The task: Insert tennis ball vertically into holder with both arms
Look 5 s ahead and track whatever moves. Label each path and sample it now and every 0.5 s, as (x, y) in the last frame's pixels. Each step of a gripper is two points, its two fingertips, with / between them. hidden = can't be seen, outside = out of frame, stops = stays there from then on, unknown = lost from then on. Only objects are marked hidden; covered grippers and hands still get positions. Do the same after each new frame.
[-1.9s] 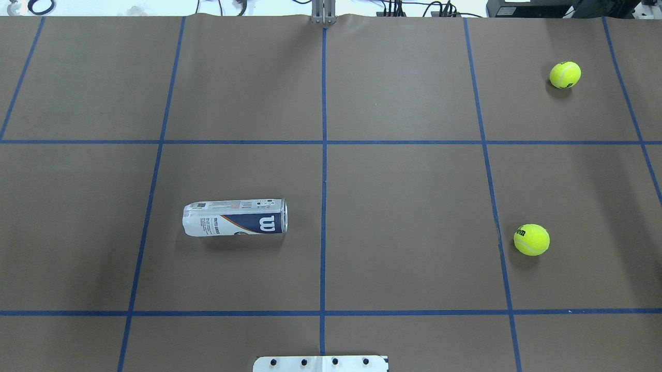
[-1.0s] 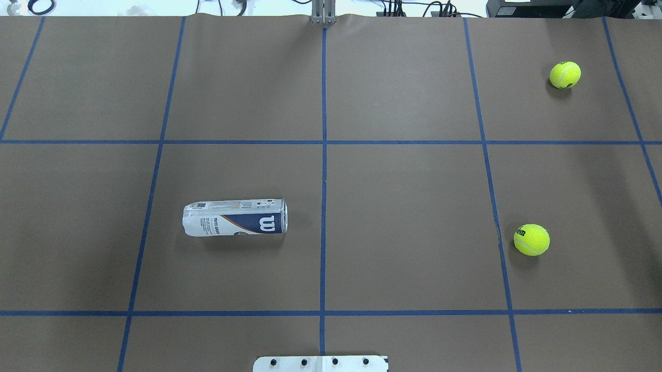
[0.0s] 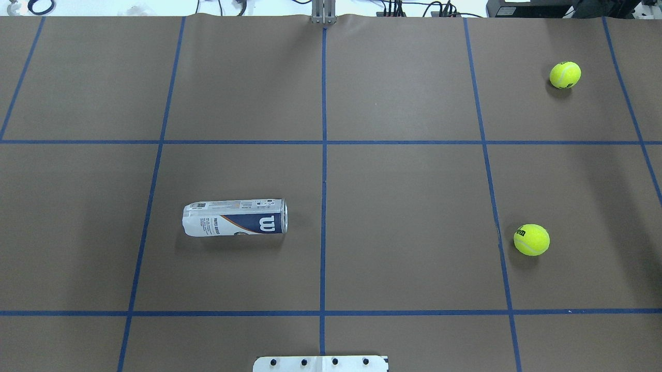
robot's left gripper: outside outside (102, 27)/(125, 58) (207, 91)/(217, 128) (250, 149)/(251, 188) (268, 183)/(267, 222) (272, 196)/(271, 235) (274, 202)/(275, 240) (279, 209)/(281, 246) stops

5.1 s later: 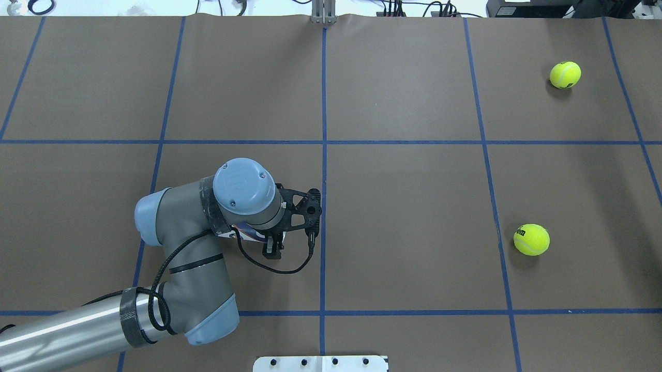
white and blue tennis ball can: (235, 220) (236, 219) (243, 211) (276, 191) (307, 169) (334, 143) (335, 115) (326, 118) (323, 125) stops
robot's left gripper: (281, 210)/(278, 246) (281, 212)/(278, 244) (288, 199)/(286, 232) (312, 161)/(315, 199) (348, 135)/(361, 175) (352, 100)/(372, 137) (340, 64)/(366, 94) (320, 80)/(344, 106) (321, 87)/(343, 113) stops
robot's right gripper: outside outside outside outside outside outside outside (646, 133)/outside (578, 156)/(622, 161) (532, 198)/(576, 204) (517, 230)/(558, 233)

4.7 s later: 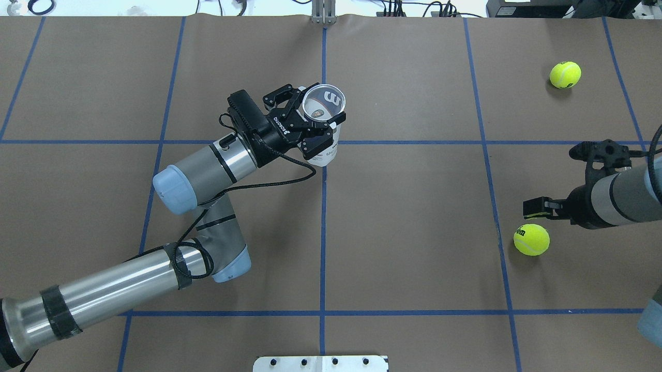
white and blue tennis ball can: (323, 126) (323, 126) (323, 128) (324, 134) (324, 145) (323, 150) stops
yellow tennis ball: (532, 240) (532, 240) (532, 240) (534, 235) (520, 198) (483, 157) (435, 123) (385, 90) (329, 86) (319, 97) (319, 113)
robot's left gripper: (321, 88)/(343, 114) (321, 89)/(344, 114) (322, 90)/(344, 115) (321, 95)/(343, 121) (322, 111)/(343, 137) stops
robot's right gripper: (525, 215)/(568, 219) (513, 237)/(553, 239) (513, 242)/(553, 243) (514, 241)/(543, 241) (510, 208)/(538, 211) (461, 147)/(493, 154) (421, 116)/(456, 124) (362, 90)/(398, 100) (309, 86)/(345, 96) (300, 100)/(336, 108) (293, 100)/(342, 112)

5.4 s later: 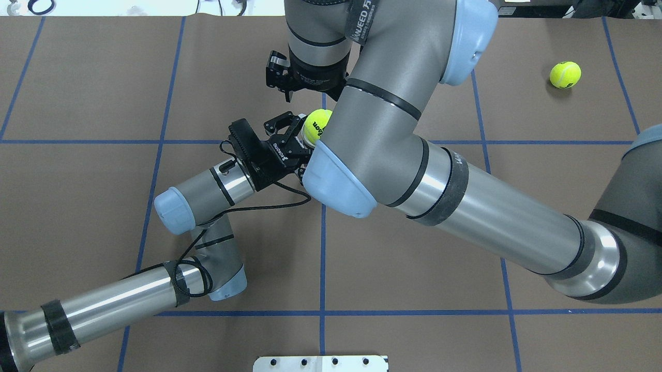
yellow tennis ball: (565, 74) (565, 74) hidden (565, 74) (565, 74) (564, 73) (563, 70) (562, 67) (546, 55) (504, 46) (441, 72)
robot's right gripper: (293, 98)/(343, 110) (348, 76)/(398, 81) (459, 48)/(506, 44) (525, 56)/(565, 48) (567, 62)/(602, 52) (566, 76)/(598, 65) (549, 83)/(581, 70) (554, 84)/(577, 74) (530, 62)/(555, 57) (486, 48)/(512, 51) (424, 71)/(455, 81)

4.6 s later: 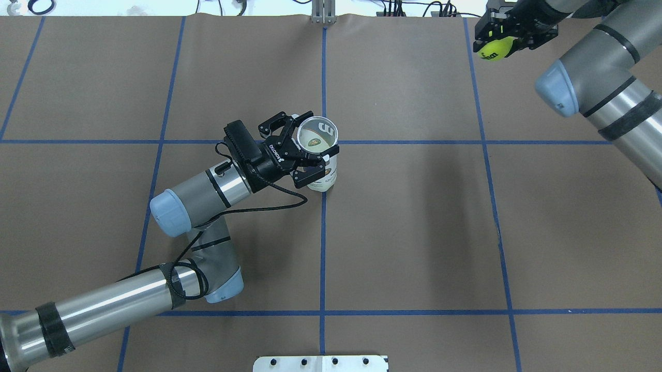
yellow tennis ball: (496, 45) (430, 77) (367, 95) (318, 107) (317, 143) (318, 154) stops
robot's left gripper: (313, 116)/(337, 147) (314, 116)/(338, 146) (314, 116)/(338, 146) (314, 116)/(338, 146) (314, 116)/(338, 147) (314, 115)/(339, 146) (317, 110)/(342, 142) (314, 94)/(340, 127) (265, 66)/(292, 99) (179, 28)/(207, 61) outside/(95, 24)
robot's right gripper: (476, 50)/(502, 54) (411, 76)/(443, 87) (331, 101)/(367, 113) (298, 107)/(334, 118) (292, 101)/(342, 117) (292, 102)/(342, 117) (311, 94)/(361, 106) (407, 53)/(456, 57) (545, 43)/(590, 37) (651, 64)/outside outside

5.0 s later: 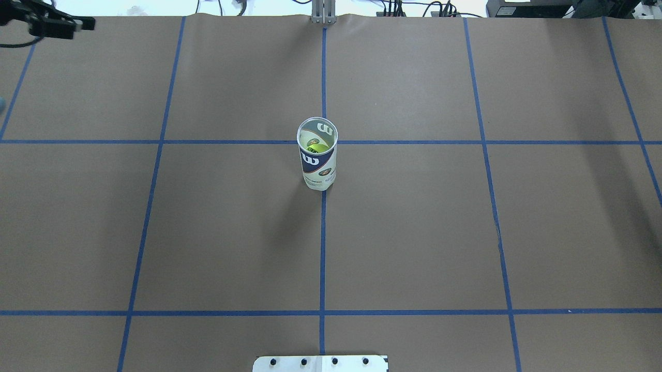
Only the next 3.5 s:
robot's left gripper: outside/(95, 24) outside outside outside outside outside outside outside

